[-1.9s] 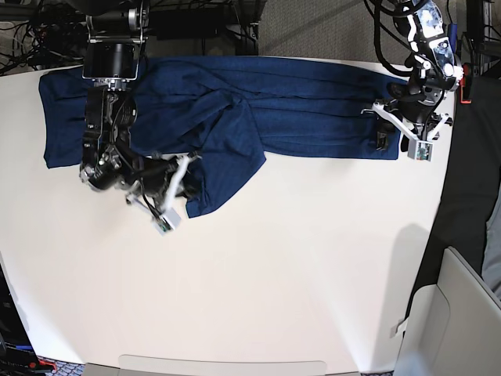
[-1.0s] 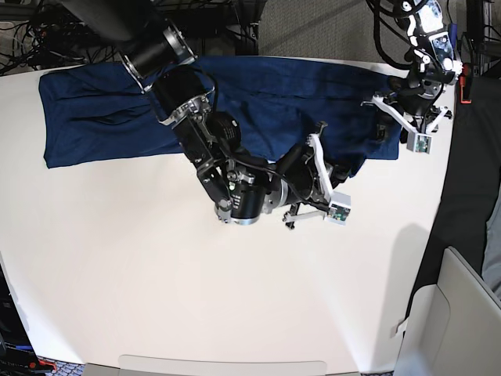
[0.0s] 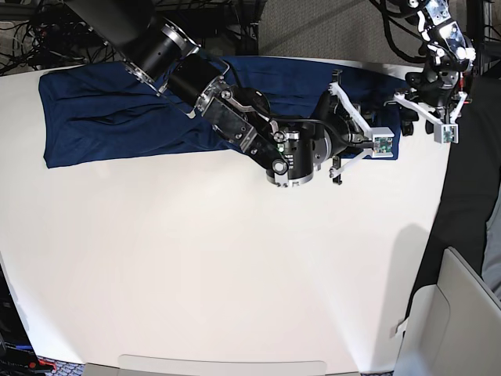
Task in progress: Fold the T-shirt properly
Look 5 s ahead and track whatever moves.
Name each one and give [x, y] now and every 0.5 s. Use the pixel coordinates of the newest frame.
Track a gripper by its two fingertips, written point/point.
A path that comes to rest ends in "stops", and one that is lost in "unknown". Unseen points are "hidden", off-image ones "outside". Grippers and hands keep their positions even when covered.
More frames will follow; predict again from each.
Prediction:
navy blue T-shirt: [219, 108] [219, 108] [219, 108] [219, 108] [219, 108] [220, 110] [222, 115] [217, 117] [204, 116] [192, 115] [192, 116]
robot's left gripper: [425, 130]/[405, 131] [425, 129]/[405, 130] [420, 120]/[395, 121] [399, 117]/[377, 120] [377, 123]/[359, 124] [370, 121]/[366, 121] [393, 155]/[389, 155] [303, 156]/[299, 155] [242, 147]/[238, 145] [232, 135]/[217, 125] [313, 149]/[296, 141]
robot's right gripper: [362, 109]/[362, 116] [279, 199]/[270, 214] [166, 160]/[155, 175] [144, 144]/[132, 157] [144, 144]/[132, 157] [143, 144]/[131, 157] [117, 140]/[104, 153] [96, 142]/[82, 153] [95, 143]/[82, 153] [95, 146]/[82, 156] [69, 135]/[55, 145]

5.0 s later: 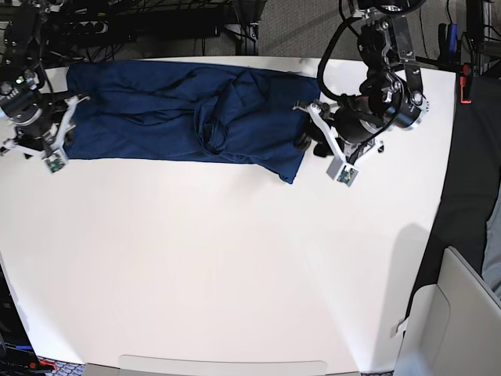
robot's left gripper: [313, 149]/[296, 141] [308, 122]/[293, 116] [301, 121]/[297, 119] [315, 123]/[312, 122] stops
robot's right gripper: [69, 135]/[55, 145] [51, 104]/[37, 111] [53, 98]/[40, 104] [77, 100]/[58, 106] [93, 103]/[75, 108] [101, 105]/[91, 107] [94, 112]/[92, 112] [73, 122]/[71, 122] [86, 109]/[69, 110] [100, 107]/[85, 107] [118, 110]/[105, 110]

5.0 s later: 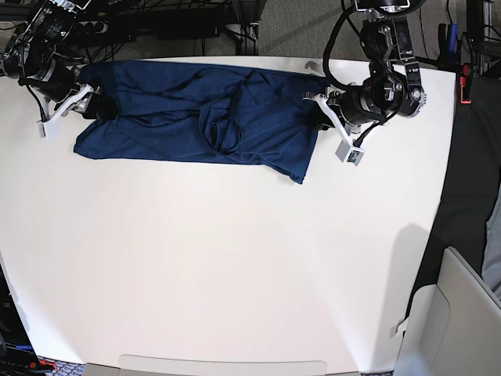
navy blue T-shirt: [201, 117] [201, 117] [202, 117] [203, 118] [231, 120] [257, 121] [263, 121] [265, 120] [272, 120] [294, 124] [266, 123]
robot's left gripper: [313, 120]/[310, 119] [312, 120]/[309, 119] [312, 120]/[309, 119] [313, 120]/[309, 119] [312, 120]/[309, 119] [313, 120]/[310, 119] [312, 118]/[309, 117] [312, 118]/[310, 117] [315, 118]/[312, 118] [336, 125]/[333, 124] [306, 125]/[298, 123]
robot's right gripper: [118, 110]/[105, 110] [105, 109]/[93, 108] [122, 116]/[111, 114] [106, 128]/[105, 128] [181, 143]/[179, 144] [266, 147]/[265, 148] [305, 143]/[303, 145] [316, 125]/[315, 126] [306, 154]/[288, 175] [214, 160]/[200, 174] [238, 154]/[225, 171]

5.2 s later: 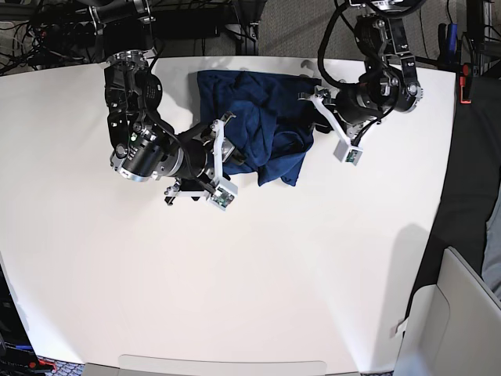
navy blue T-shirt: [257, 123] [261, 123] [261, 122] [262, 122] [262, 122] [267, 119] [272, 117] [269, 117] stops
robot's left gripper: [317, 126]/[303, 122] [359, 125]/[344, 124] [359, 124]/[344, 124] [360, 124]/[345, 124] [359, 125]/[344, 125] [354, 123]/[339, 123] [355, 123]/[340, 123] [360, 131]/[343, 128] [307, 130]/[296, 125] [345, 137]/[328, 132] [333, 119]/[318, 114]
robot's right gripper: [237, 154]/[225, 171] [237, 143]/[225, 160] [299, 109]/[293, 128] [331, 113]/[326, 132] [207, 177]/[198, 197] [242, 127]/[240, 148] [272, 109]/[272, 130] [214, 169]/[205, 189] [194, 173]/[183, 191] [195, 173]/[184, 190] [198, 172]/[187, 190]

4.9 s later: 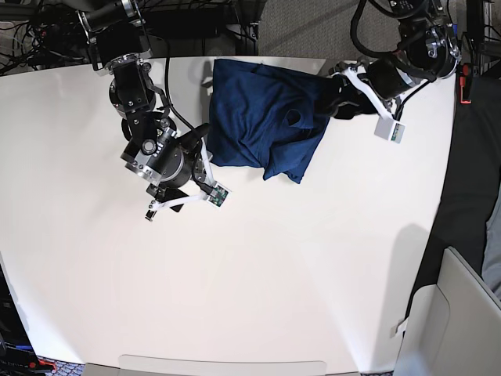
robot's left gripper: [333, 115]/[318, 110] [318, 109]/[303, 104] [319, 120]/[304, 115] [318, 124]/[304, 120] [315, 110]/[299, 105] [332, 93]/[315, 88] [340, 78]/[325, 73] [356, 81]/[341, 79] [331, 76]/[326, 75] [307, 68]/[302, 67] [308, 68]/[304, 67]
robot's right gripper: [196, 172]/[185, 190] [200, 172]/[189, 189] [200, 169]/[189, 186] [200, 169]/[189, 186] [200, 168]/[189, 186] [200, 169]/[189, 186] [202, 174]/[191, 192] [248, 185]/[237, 204] [290, 164]/[287, 177] [316, 149]/[315, 161] [338, 173]/[335, 185]

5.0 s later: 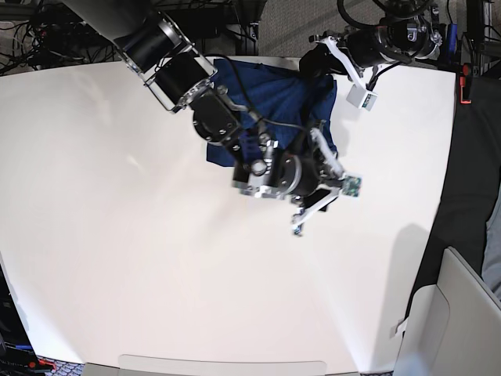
navy blue T-shirt: [271, 116] [271, 117] [259, 121] [242, 132] [233, 136] [233, 142] [198, 177] [164, 205] [130, 205] [122, 205] [122, 205]
robot's left gripper: [308, 68]/[304, 67] [313, 85]/[309, 84] [320, 105]/[317, 105] [291, 147]/[287, 145] [319, 186]/[314, 184] [375, 148]/[370, 147] [393, 143]/[388, 143] [408, 144]/[403, 144] [409, 144]/[404, 144] [425, 137]/[420, 137] [424, 69]/[419, 69]
robot's right gripper: [338, 173]/[335, 185] [281, 148]/[278, 158] [241, 163]/[237, 173] [188, 164]/[182, 174] [211, 139]/[203, 149] [240, 118]/[234, 126] [235, 158]/[229, 166] [174, 193]/[167, 199] [138, 194]/[131, 199] [159, 184]/[151, 192] [138, 86]/[137, 87]

